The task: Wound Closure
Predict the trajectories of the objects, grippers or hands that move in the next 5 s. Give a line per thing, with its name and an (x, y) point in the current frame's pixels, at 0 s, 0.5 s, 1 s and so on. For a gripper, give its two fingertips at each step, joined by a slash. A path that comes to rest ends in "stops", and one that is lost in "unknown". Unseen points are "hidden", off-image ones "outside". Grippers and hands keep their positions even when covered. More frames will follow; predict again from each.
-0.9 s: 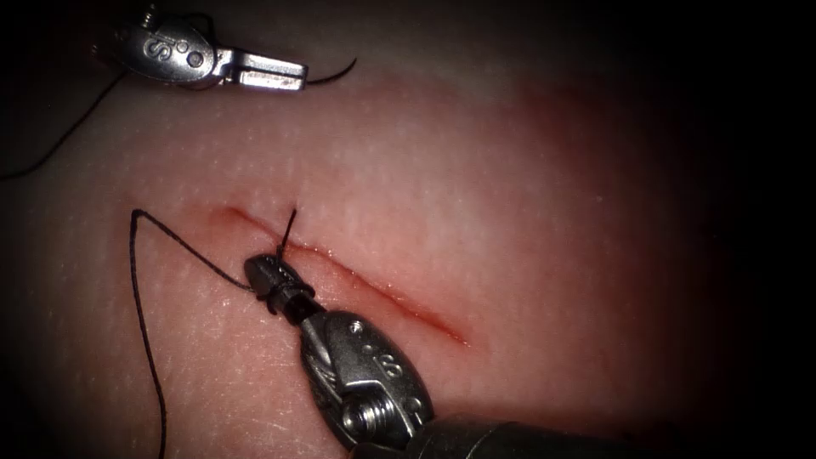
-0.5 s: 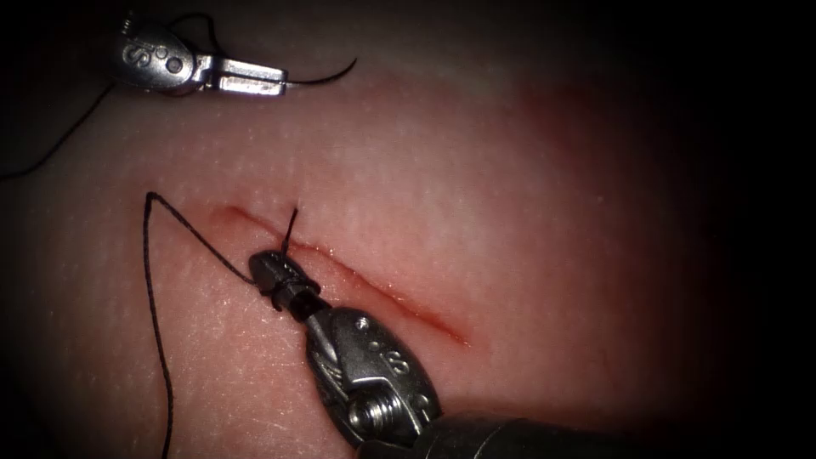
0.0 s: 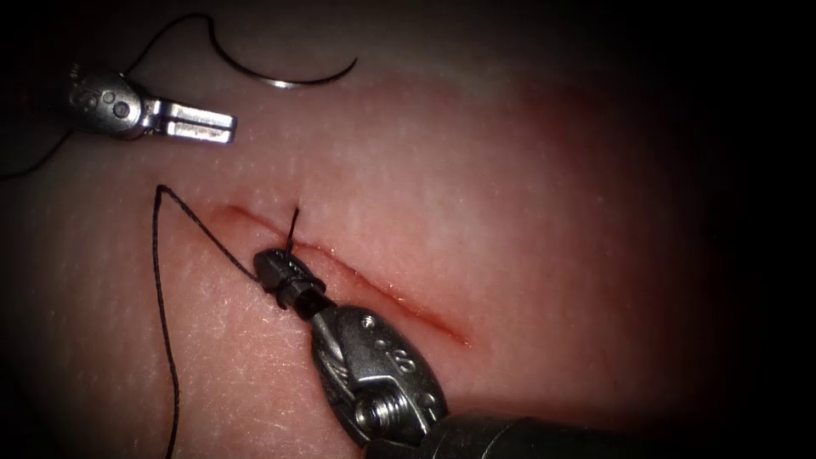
black suture thread: (168, 214) (170, 214) (170, 214) (170, 214) (170, 214) (170, 214) (172, 215) (183, 208) (212, 205) (218, 198) (224, 191)
left gripper: (236, 122)/(231, 138) (200, 133)/(180, 207) (180, 142)/(155, 246) (172, 157)/(152, 264) (172, 152)/(154, 260) (190, 150)/(175, 254) (210, 189)/(207, 206) (230, 137)/(228, 153) (300, 51)/(298, 66) outside outside
right gripper: (255, 260)/(263, 251) (256, 260)/(264, 251) (258, 259)/(265, 251) (259, 259)/(267, 251) (259, 259)/(267, 251) (259, 259)/(267, 251) (260, 258)/(267, 251) (263, 255)/(271, 248) (266, 255)/(274, 248) (264, 269)/(273, 261) (263, 283)/(273, 275)

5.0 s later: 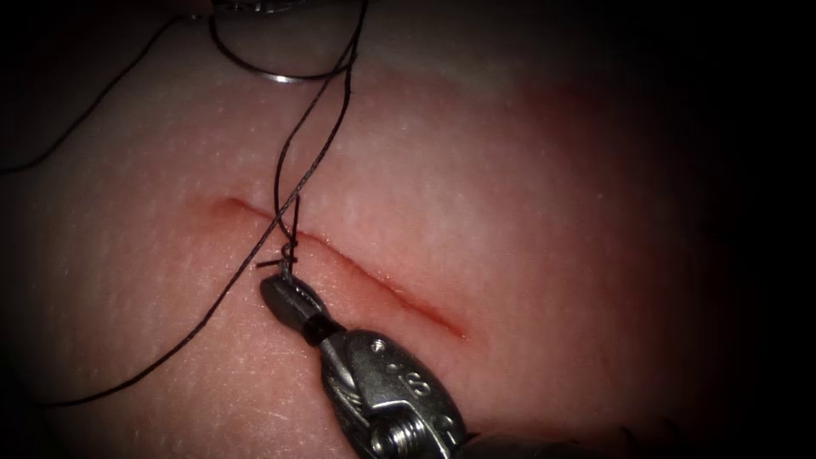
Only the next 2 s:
black suture thread: (224, 191) (218, 185) (217, 178) (223, 175) (224, 175)
right gripper: (263, 283)/(273, 275) (259, 283)/(270, 275) (240, 292)/(252, 284) (224, 307)/(236, 299) (201, 315)/(214, 306)

